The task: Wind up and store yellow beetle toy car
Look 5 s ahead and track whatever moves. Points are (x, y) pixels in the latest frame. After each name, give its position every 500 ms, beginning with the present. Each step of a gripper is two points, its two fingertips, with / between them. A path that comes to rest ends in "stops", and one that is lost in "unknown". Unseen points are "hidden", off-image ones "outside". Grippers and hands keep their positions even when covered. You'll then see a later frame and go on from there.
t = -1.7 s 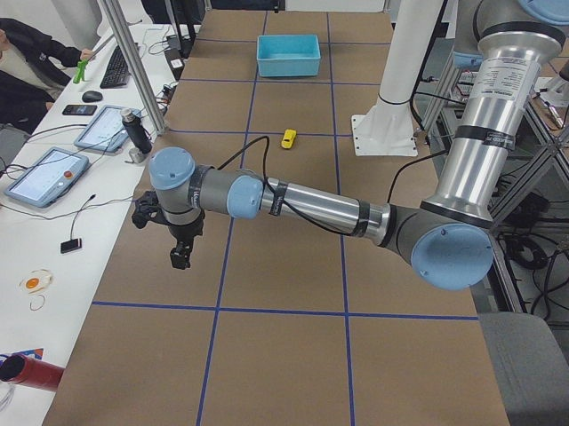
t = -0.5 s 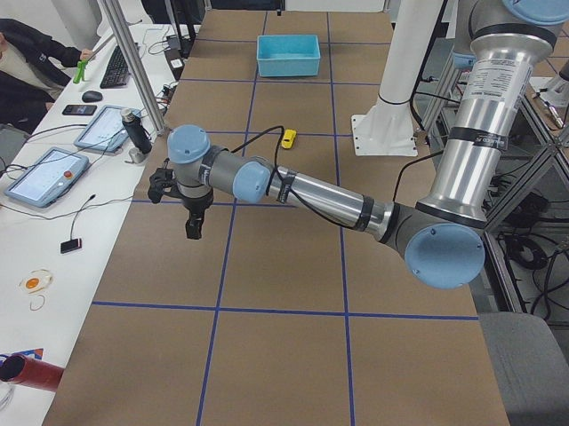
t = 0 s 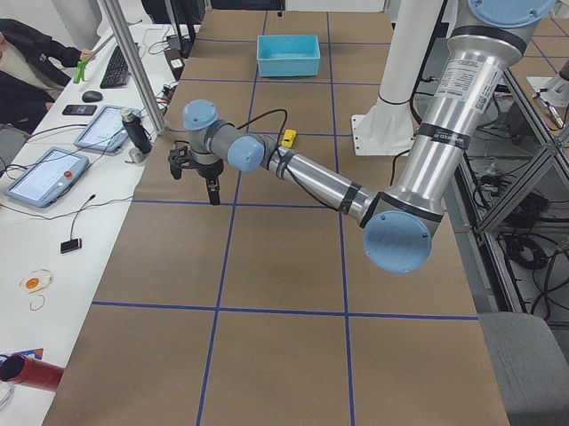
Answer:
robot's left gripper: (215, 205)/(214, 182) (248, 184)/(239, 166) (274, 167)/(260, 153) (280, 160)/(265, 147) (281, 169)/(266, 156) (288, 164)/(270, 153) (297, 156)/(279, 147) (302, 143)/(283, 137) (301, 140)/(282, 136) stops
robot's right gripper: (280, 20)/(282, 12) (282, 21)/(283, 13) (284, 21)/(286, 13) (287, 21)/(288, 13) (288, 20)/(290, 13) (288, 20)/(290, 13) (289, 21)/(291, 13) stops

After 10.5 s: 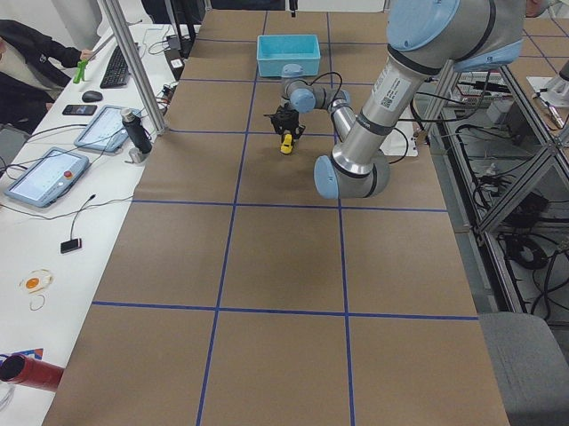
yellow beetle toy car: (287, 144) (286, 145) (284, 146) (283, 147) (282, 148) (281, 150) (280, 151) (280, 153) stops
robot's left gripper: (292, 146)/(283, 144) (290, 147)/(282, 144) (289, 148)/(281, 145) (288, 149)/(280, 147) (287, 150)/(278, 147) (286, 152)/(278, 149) (285, 154)/(276, 152) (284, 155)/(276, 153) (284, 158)/(275, 155) stops

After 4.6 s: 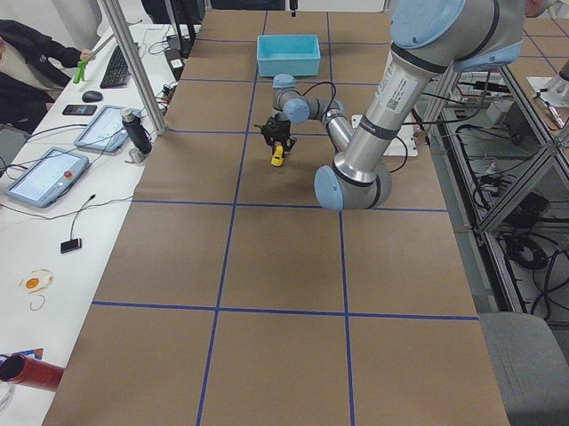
yellow beetle toy car: (278, 155) (277, 157) (277, 159) (276, 160) (276, 161) (282, 151) (290, 135) (300, 115) (314, 89) (315, 86) (316, 84)
robot's left gripper: (283, 158)/(275, 156) (282, 160)/(274, 157) (281, 161)/(273, 159) (281, 163)/(273, 160) (281, 164)/(273, 161) (281, 164)/(272, 161) (284, 163)/(266, 157) (283, 160)/(265, 153) stops

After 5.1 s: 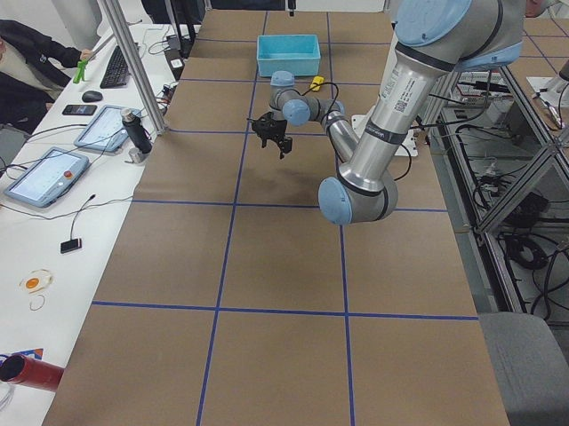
robot's left gripper: (281, 159)/(265, 149) (278, 160)/(265, 148) (274, 158)/(262, 145) (273, 153)/(264, 139) (278, 153)/(270, 138) (282, 152)/(275, 138) (285, 152)/(278, 137) (286, 152)/(280, 137) (288, 158)/(283, 143) (289, 162)/(285, 147) (289, 162)/(286, 147)
robot's right gripper: (290, 22)/(291, 15) (288, 30)/(291, 24) (287, 29)/(295, 23) (288, 27)/(302, 22) (289, 26)/(305, 23) (295, 41)/(311, 37) (298, 54)/(315, 51) (303, 66)/(320, 64) (306, 73)/(323, 72) (305, 80)/(322, 80) (308, 84)/(325, 83)

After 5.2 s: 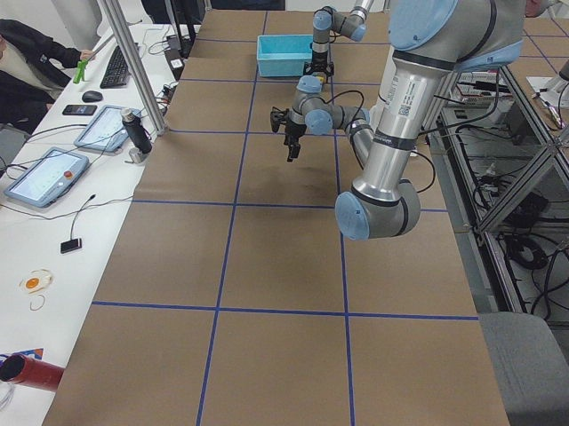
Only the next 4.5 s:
yellow beetle toy car: (317, 83) (317, 83) (317, 83) (316, 79) (313, 71) (311, 63) (306, 55) (301, 48) (295, 40) (293, 49)
robot's right gripper: (310, 85)/(326, 85) (311, 86)/(327, 85) (313, 87)/(325, 86) (315, 86)/(323, 86) (314, 79)/(322, 79) (306, 67)/(315, 67) (293, 51)/(302, 51) (290, 47)/(298, 45) (289, 51)/(297, 49) (288, 57)/(295, 55)

